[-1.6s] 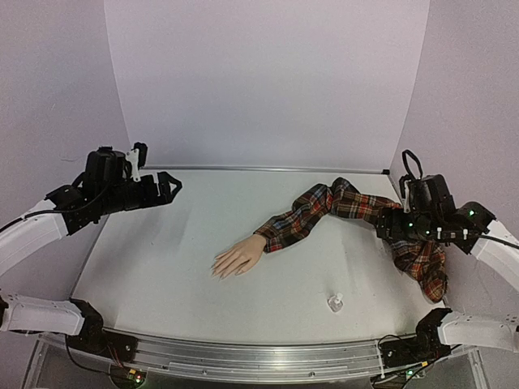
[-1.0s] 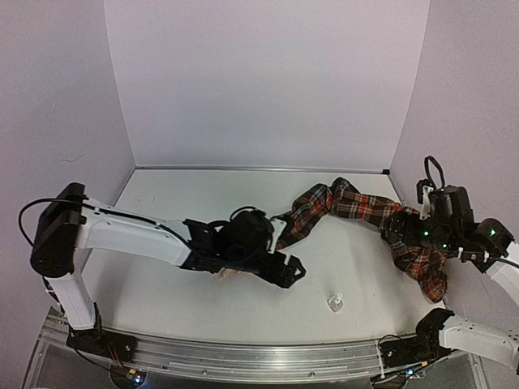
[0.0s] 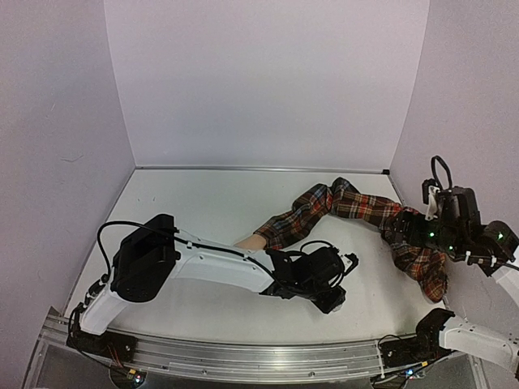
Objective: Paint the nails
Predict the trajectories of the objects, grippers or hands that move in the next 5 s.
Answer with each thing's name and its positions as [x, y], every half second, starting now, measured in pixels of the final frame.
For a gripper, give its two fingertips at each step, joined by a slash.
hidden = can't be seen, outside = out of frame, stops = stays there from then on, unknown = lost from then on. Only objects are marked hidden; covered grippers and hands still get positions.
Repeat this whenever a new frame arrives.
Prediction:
clear nail polish bottle: [335, 304] [301, 279] [269, 255] [266, 237] [264, 231] [261, 234] [258, 242] [257, 239] [256, 238] [258, 208] [257, 220]
white brush cap: hidden hidden [265, 245] [263, 227] [262, 220] [260, 223] [257, 229] [256, 225] [254, 223] [253, 196] [254, 205]
left gripper: [337, 301]/[343, 296] [300, 274]/[306, 269] [267, 247]/[271, 242] [266, 228]/[268, 224] [264, 220]/[266, 217] [264, 218]/[265, 215] [266, 214]/[266, 211] [268, 222]/[267, 219] [265, 221]/[265, 218] [259, 192]/[259, 188] [252, 189]/[252, 185]
right gripper: [393, 234]/[395, 220] [340, 251]/[343, 241] [287, 266]/[293, 258] [260, 250]/[269, 239] [257, 234]/[264, 227] [254, 236]/[262, 230] [252, 244]/[259, 238] [254, 239]/[259, 235] [252, 238]/[257, 234] [250, 212]/[259, 206] [251, 224]/[258, 217]

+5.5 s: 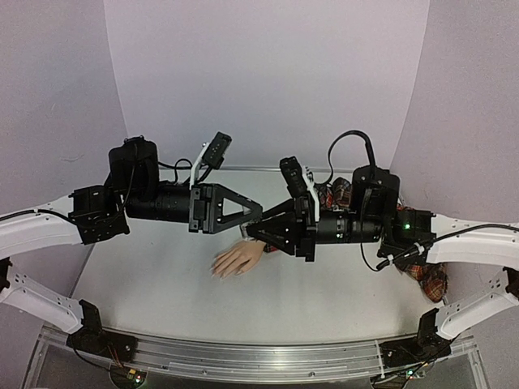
clear nail polish bottle: [250, 229] [244, 206] [244, 208] [245, 224] [244, 222] [242, 207] [244, 207] [242, 222] [249, 213] [258, 203] [258, 205]
white brush cap: [247, 213] [240, 190] [237, 194] [239, 208] [238, 205] [234, 192] [236, 192] [237, 205] [244, 196] [254, 186] [254, 187]
left gripper: [262, 212]/[262, 208] [252, 187]/[252, 184] [247, 193]/[246, 189] [246, 201]/[245, 197] [245, 200]/[244, 196] [243, 188]/[242, 184] [247, 187]/[246, 184] [245, 198]/[245, 194] [243, 195]/[243, 191] [242, 189]/[241, 185] [244, 190]/[244, 186]
right gripper: [247, 231]/[251, 226] [238, 207]/[247, 202] [237, 210]/[247, 204] [241, 226]/[247, 220] [240, 223]/[247, 218] [236, 209]/[246, 204] [237, 210]/[247, 205] [239, 224]/[245, 218] [245, 215]/[253, 208] [253, 204]/[262, 197] [253, 207]/[261, 200]

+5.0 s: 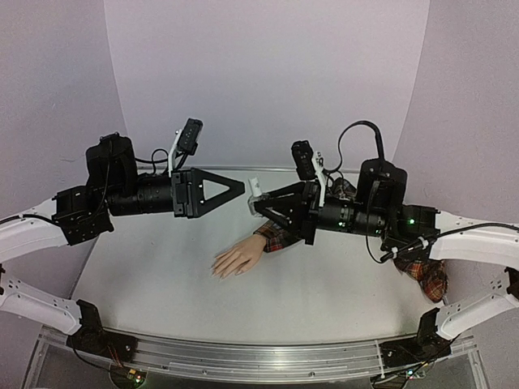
clear nail polish bottle: [259, 204] [250, 214] [243, 214] [244, 203] [250, 205] [245, 215] [242, 205] [244, 200] [248, 213] stops
white brush cap: [255, 186] [246, 197] [238, 198] [239, 187] [245, 190] [240, 199] [238, 190] [238, 186] [242, 198] stops
right gripper: [254, 207]/[262, 199] [246, 216]/[253, 210] [239, 216]/[247, 210] [238, 204]/[248, 198] [244, 207]/[254, 200] [240, 216]/[248, 209] [237, 207]/[246, 202] [238, 203]/[249, 197] [243, 215]/[253, 207] stops

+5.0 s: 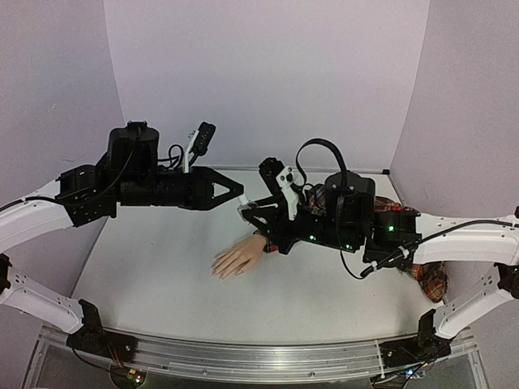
clear nail polish bottle: [247, 211] [242, 207] [251, 212] [250, 214] [247, 205] [245, 190] [249, 192] [254, 206] [249, 209] [258, 197] [259, 196]
white brush cap: [242, 197] [236, 194] [245, 197] [245, 197] [242, 188] [239, 175] [242, 179] [248, 188] [246, 191] [251, 180] [251, 182]
left gripper: [243, 191]/[242, 187] [237, 187]/[236, 184] [240, 185]/[240, 181] [247, 188]/[247, 183] [250, 183]/[249, 179] [248, 174]/[247, 170] [249, 178]/[247, 173] [248, 180]/[248, 176] [250, 184]/[249, 180] [253, 187]/[252, 183] [254, 188]/[254, 184]
right gripper: [242, 212]/[252, 205] [236, 208]/[247, 202] [246, 213]/[255, 206] [247, 216]/[254, 208] [243, 207]/[252, 200] [239, 191]/[250, 184] [244, 194]/[254, 189] [249, 209]/[259, 198] [246, 212]/[254, 202] [251, 200]/[263, 192] [252, 200]/[265, 192]

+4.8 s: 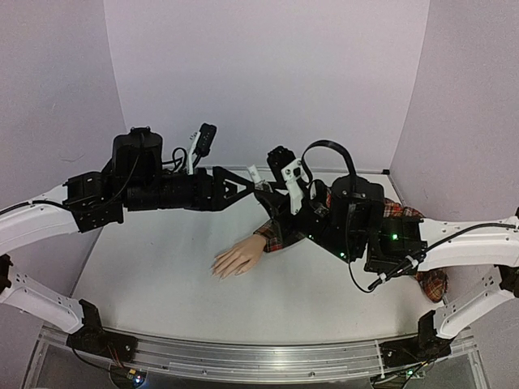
clear nail polish bottle: [263, 190] [254, 206] [253, 207] [253, 207] [252, 207] [252, 208] [251, 208] [251, 207] [251, 207] [251, 211] [256, 214]
white brush cap: [255, 174] [246, 193] [245, 194] [244, 194] [243, 194] [241, 194] [240, 193] [239, 192] [238, 189] [235, 184] [231, 183]
left gripper: [255, 189]/[254, 185] [254, 187]/[253, 183] [253, 190]/[252, 187] [252, 192]/[252, 189] [251, 192]/[251, 189] [248, 192]/[249, 188] [247, 190]/[247, 186] [246, 188]/[246, 185] [245, 186]/[245, 182] [240, 181]/[241, 177] [235, 179]/[236, 175]
right gripper: [255, 193]/[268, 186] [247, 210]/[260, 201] [246, 210]/[259, 201] [246, 210]/[259, 201] [246, 210]/[258, 202] [245, 211]/[257, 203] [244, 211]/[256, 203] [244, 211]/[256, 203] [244, 210]/[256, 202] [245, 215]/[256, 206] [251, 218]/[262, 210]

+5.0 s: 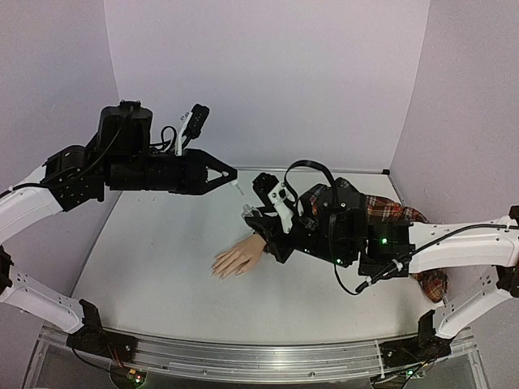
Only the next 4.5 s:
clear nail polish bottle: [251, 215] [338, 199] [359, 204] [362, 207] stops
white brush cap: [232, 180] [225, 224] hidden hidden hidden hidden hidden hidden hidden hidden
left gripper: [236, 176]/[237, 172] [229, 222]/[229, 218] [243, 258]/[245, 253] [245, 264]/[247, 260] stops
right gripper: [245, 219]/[256, 211] [332, 202]/[344, 197] [353, 206]/[365, 201] [355, 210]/[367, 205] stops

